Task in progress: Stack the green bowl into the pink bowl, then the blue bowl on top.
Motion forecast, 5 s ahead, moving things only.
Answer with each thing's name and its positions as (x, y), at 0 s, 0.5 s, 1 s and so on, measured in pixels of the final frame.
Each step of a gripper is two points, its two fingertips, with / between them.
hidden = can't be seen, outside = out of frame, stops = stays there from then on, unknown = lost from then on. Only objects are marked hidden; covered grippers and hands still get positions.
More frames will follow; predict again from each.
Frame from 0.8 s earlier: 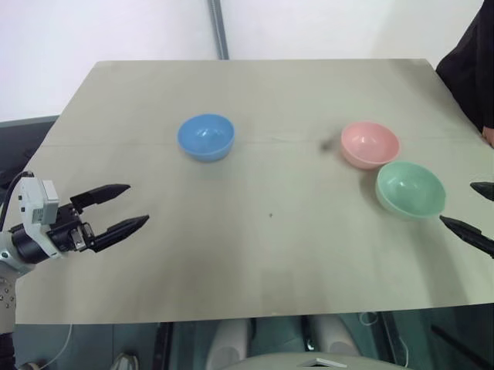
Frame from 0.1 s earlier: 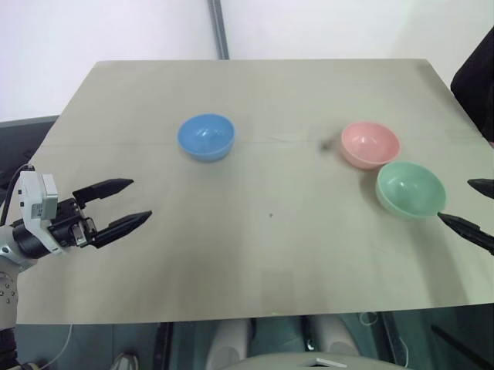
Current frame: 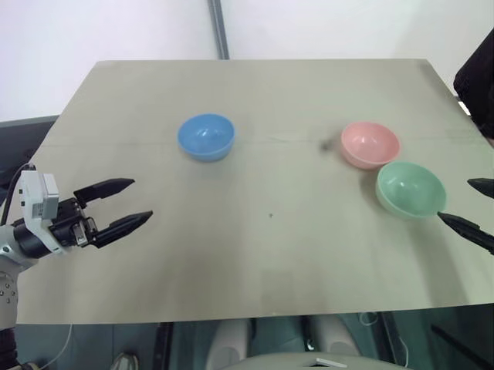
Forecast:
pink bowl: (370, 144) (370, 143) (370, 142) (383, 140) (333, 165) (283, 190) (271, 200) (263, 207) (256, 214) stops
green bowl: (411, 190) (411, 190) (411, 190) (407, 196) (411, 202) (416, 208) (415, 208) (414, 208) (414, 208) (389, 192) (326, 179)
left gripper: (135, 180)/(153, 212) (165, 178)/(182, 213) (194, 176)/(212, 214) (216, 176)/(234, 217) (189, 188)/(202, 229) (162, 200)/(170, 241) (175, 194)/(181, 236) (191, 185)/(195, 230) (207, 177)/(208, 224) (210, 181)/(207, 229) (194, 190)/(193, 235)
right gripper: (468, 181)/(438, 214) (431, 169)/(408, 195) (394, 156)/(378, 176) (368, 150)/(363, 156) (325, 183)/(319, 192) (281, 215)/(276, 227) (310, 212)/(299, 229) (351, 204)/(335, 228) (386, 201)/(365, 227) (370, 204)/(354, 218) (320, 205)/(312, 215)

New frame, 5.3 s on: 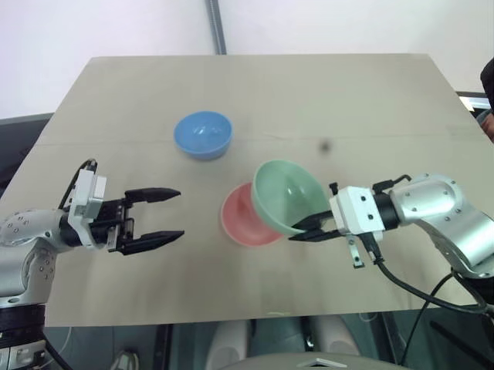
green bowl: (289, 197) (267, 202) (259, 211) (259, 211) (259, 211) (259, 211) (259, 211) (259, 211) (259, 211) (261, 210) (264, 207)
blue bowl: (204, 136) (204, 136) (204, 136) (204, 136) (204, 134) (213, 127) (251, 144) (257, 185) (260, 201) (262, 202) (265, 201)
left gripper: (181, 193)/(184, 232) (166, 174)/(183, 209) (155, 153)/(181, 181) (170, 144)/(184, 169) (191, 146)/(196, 162) (200, 151)/(201, 157) (227, 173)/(224, 179) (229, 194)/(221, 201) (227, 177)/(222, 192) (192, 184)/(199, 201) (156, 210)/(165, 225)
right gripper: (292, 227)/(288, 239) (285, 184)/(278, 210) (298, 142)/(286, 181) (324, 138)/(305, 169) (324, 146)/(307, 181) (327, 146)/(309, 181) (340, 145)/(321, 180) (353, 156)/(332, 191) (354, 159)/(333, 193) (369, 179)/(351, 214) (394, 200)/(376, 234)

